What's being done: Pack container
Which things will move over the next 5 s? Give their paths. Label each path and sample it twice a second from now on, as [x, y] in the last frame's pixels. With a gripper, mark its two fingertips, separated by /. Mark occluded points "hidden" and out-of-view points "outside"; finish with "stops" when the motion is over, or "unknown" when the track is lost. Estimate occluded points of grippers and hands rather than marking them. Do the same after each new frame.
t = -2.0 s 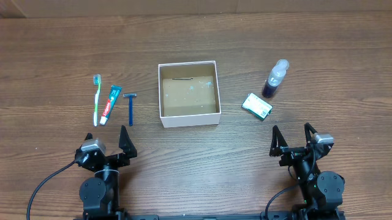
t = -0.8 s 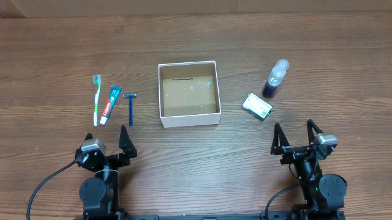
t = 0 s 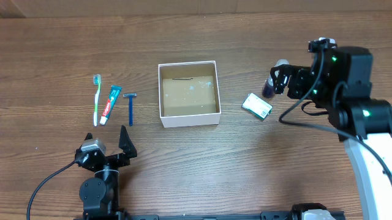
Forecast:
clear bottle with dark liquid: [275, 79] [275, 79] [275, 79] [276, 79] [277, 79] [277, 79] [279, 79] [278, 80] [280, 71] [237, 76] [194, 82]
robot's right gripper: [272, 71]/[304, 74] [275, 59]/[304, 69] [268, 64]/[295, 75] [273, 68]/[290, 73] [278, 64]/[294, 66] [279, 64]/[289, 66] [274, 63]/[292, 66] [282, 64]/[288, 64] [282, 51]/[288, 52] [206, 52]/[212, 52] [190, 67]/[196, 67]

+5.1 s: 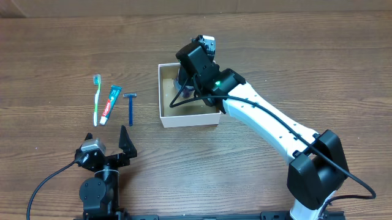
clear bottle with dark liquid: [185, 83] [180, 87] [175, 90] [173, 90] [172, 89] [166, 89] stops
robot's right gripper: [190, 66]/[195, 67] [183, 69]/[188, 70] [172, 66]/[187, 68] [170, 66]/[190, 66] [182, 85]/[196, 87] [176, 88]/[190, 89] [177, 84]/[194, 83] [227, 72]/[255, 75] [247, 93]/[271, 105] [244, 95]/[266, 110] [246, 101]/[269, 115]

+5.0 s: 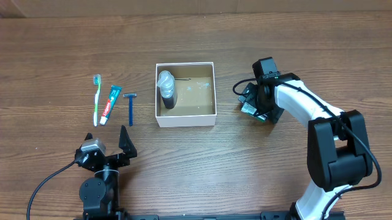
green and white soap packet: [255, 110] [252, 94] [250, 81] hidden [194, 85] stops
robot's left gripper: [92, 134]/[123, 127] [92, 134]/[123, 127] [92, 134]/[123, 127] [92, 134]/[123, 127] [92, 134]/[123, 127] [92, 134]/[123, 127] [92, 134]/[123, 127] [92, 134]/[123, 127] [92, 134]/[123, 127] [100, 130]/[132, 128] [104, 91]/[137, 90]
robot's right gripper: [246, 101]/[269, 115] [249, 105]/[269, 115] [221, 63]/[245, 68] [181, 75]/[205, 74] [181, 81]/[203, 80] [179, 81]/[204, 80] [179, 81]/[204, 80] [184, 60]/[213, 59] [279, 39]/[310, 54] [296, 37]/[326, 55] [296, 38]/[326, 55]

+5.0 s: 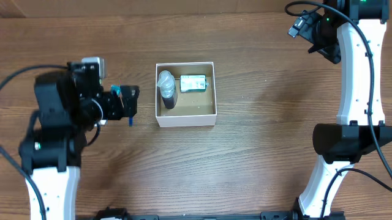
blue razor: [130, 108] [130, 108] [130, 108] [130, 108] [131, 108] [134, 109] [130, 97] [143, 69] [169, 73] [194, 102] [192, 106]
robot's left gripper: [104, 91]/[137, 90] [115, 109]/[143, 103] [111, 115]/[134, 110] [122, 113]/[140, 112] [124, 115]/[141, 113] [132, 115]/[136, 115] [130, 112]/[132, 112] [129, 67]/[131, 67] [186, 89]/[187, 90] [183, 108]/[185, 111] [183, 90]/[192, 101]

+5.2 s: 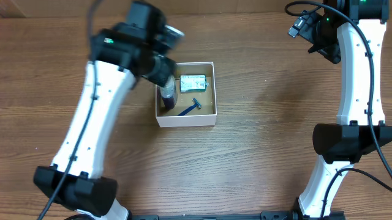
blue razor: [190, 108] [190, 108] [190, 108] [190, 108] [190, 108] [192, 105] [197, 99] [202, 93] stops
toothpaste tube: hidden [111, 105] [112, 105] [114, 104] [122, 82] [152, 62] [171, 81] [191, 99] [198, 106] stops
robot's left gripper: [150, 66]/[168, 74] [98, 92]/[119, 89] [107, 109]/[125, 107] [113, 108]/[116, 108] [116, 80]/[118, 80] [179, 67]/[182, 70] [184, 94]/[187, 98] [168, 56]/[176, 61] [82, 77]/[97, 73] [88, 98]/[106, 93] [92, 106]/[108, 101]

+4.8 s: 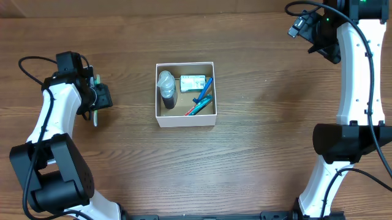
green and white toothbrush: [97, 100] [97, 100] [97, 100] [97, 100] [99, 100] [102, 100] [107, 51] [159, 49] [191, 83] [189, 101] [188, 105]
robot's left gripper: [92, 105]/[109, 100] [89, 113]/[105, 107] [90, 113]/[106, 108] [94, 114]/[108, 110] [98, 117]/[107, 114] [104, 115]/[104, 115] [96, 72]/[97, 71] [174, 69]/[174, 69] [173, 98]/[174, 98] [172, 109]/[176, 112] [168, 100]/[179, 108]

